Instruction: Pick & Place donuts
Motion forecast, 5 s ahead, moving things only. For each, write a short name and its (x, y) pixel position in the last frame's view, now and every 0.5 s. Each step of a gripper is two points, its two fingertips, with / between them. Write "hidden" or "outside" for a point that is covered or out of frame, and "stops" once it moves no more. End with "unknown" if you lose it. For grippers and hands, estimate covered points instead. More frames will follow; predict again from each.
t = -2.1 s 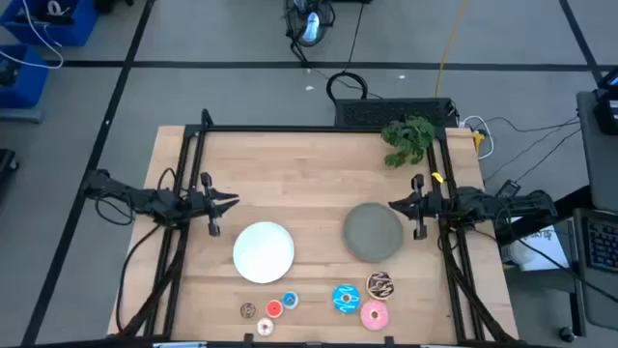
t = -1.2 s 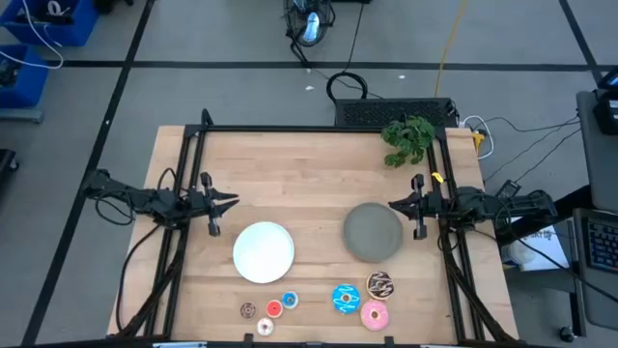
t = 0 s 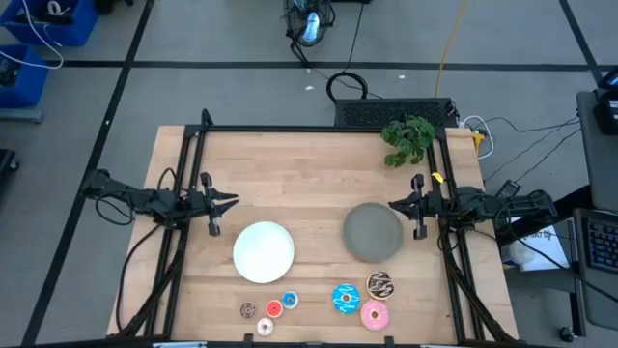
robot's left gripper: (240, 196)/(240, 200) (240, 196)/(240, 200) (240, 196)/(240, 200) (240, 196)/(240, 200) (239, 196)/(240, 200) (239, 196)/(240, 200) (233, 183)/(235, 187) (237, 188)/(238, 192) (229, 180)/(231, 184) stops
robot's right gripper: (388, 205)/(388, 205) (388, 205)/(388, 205) (388, 205)/(388, 205) (388, 205)/(388, 205) (388, 205)/(388, 205) (389, 204)/(389, 204) (390, 202)/(390, 202) (390, 197)/(390, 197) (377, 255)/(377, 255) (382, 275)/(382, 274) (379, 286)/(374, 271)

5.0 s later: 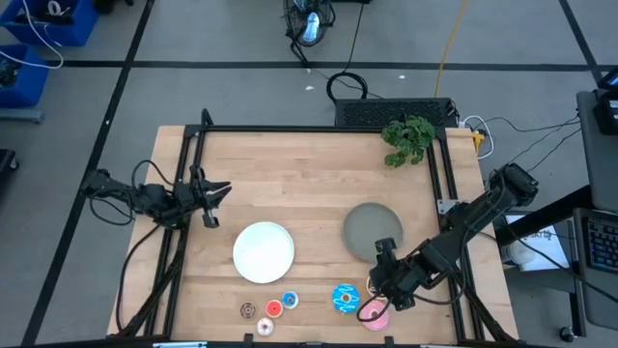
chocolate striped donut: (380, 285) (380, 285) hidden hidden hidden hidden hidden hidden (386, 260) (381, 241) (375, 222)
robot's right gripper: (379, 286)/(374, 271) (385, 288)/(381, 273) (379, 286)/(372, 272) (377, 282)/(370, 271) (375, 285)/(368, 275) (375, 288)/(367, 279) (372, 283)/(372, 282) (373, 271)/(373, 270) (383, 257)/(383, 255) (376, 243)/(376, 241) (365, 200)/(365, 199)

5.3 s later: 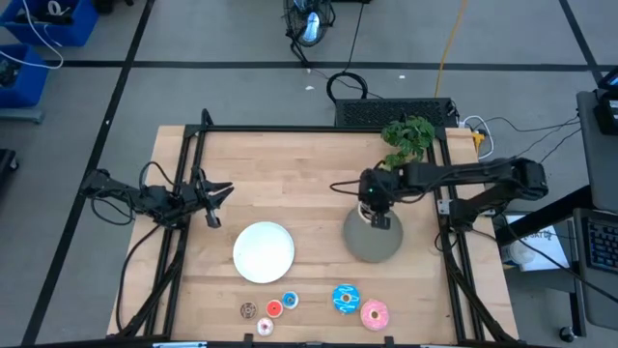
robot's right gripper: (366, 205)/(367, 204) (372, 213)/(372, 212) (374, 213)/(375, 205) (369, 213)/(371, 199) (378, 216)/(378, 204) (378, 257)/(378, 256) (376, 269)/(376, 269) (372, 284)/(371, 282) (365, 298)/(365, 297) (377, 305)/(376, 301) (375, 316)/(371, 299)

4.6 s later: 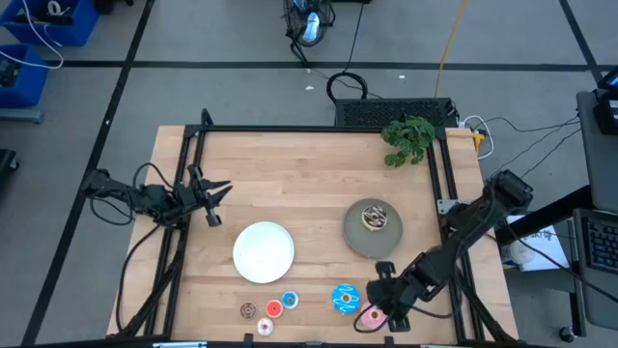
large pink donut: (374, 314) (374, 314) (374, 313) (375, 301) (376, 295) hidden (379, 254) (381, 239) (390, 238) stops
robot's right gripper: (375, 310)/(374, 302) (374, 317)/(370, 298) (374, 311)/(370, 295) (374, 296)/(373, 295) (376, 280)/(376, 279) (377, 272)/(377, 271) (376, 240)/(376, 239) (381, 234)/(381, 234) (393, 231)/(393, 230) stops

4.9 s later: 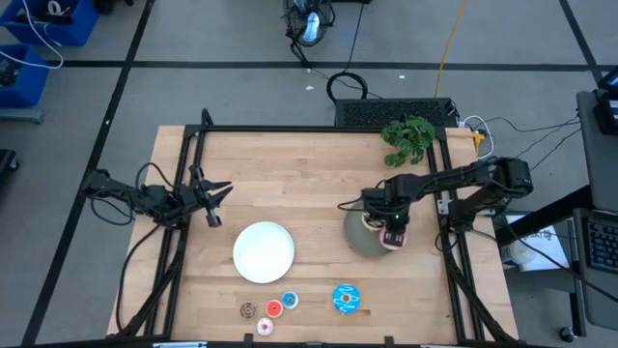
robot's right gripper: (394, 231)/(394, 231) (387, 229)/(388, 225) (386, 231)/(389, 219) (381, 230)/(384, 214) (375, 229)/(378, 213) (345, 246)/(345, 239) (336, 261)/(335, 260) (330, 265)/(330, 265) (336, 285)/(336, 285) (336, 295)/(336, 295) (326, 289)/(326, 289)

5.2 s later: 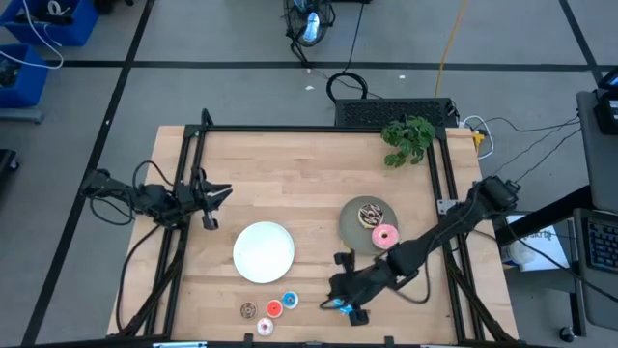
large blue donut: (346, 298) hidden hidden hidden hidden (346, 297) (347, 293) (352, 284) (363, 265) (353, 221) (351, 226)
robot's right gripper: (327, 297)/(327, 297) (335, 301)/(335, 301) (344, 316)/(341, 303) (335, 302)/(331, 285) (340, 300)/(336, 283) (344, 298)/(340, 281) (339, 291)/(339, 288) (350, 275)/(350, 274) (362, 254)/(362, 253) (355, 214)/(355, 213) (348, 223)/(348, 222)

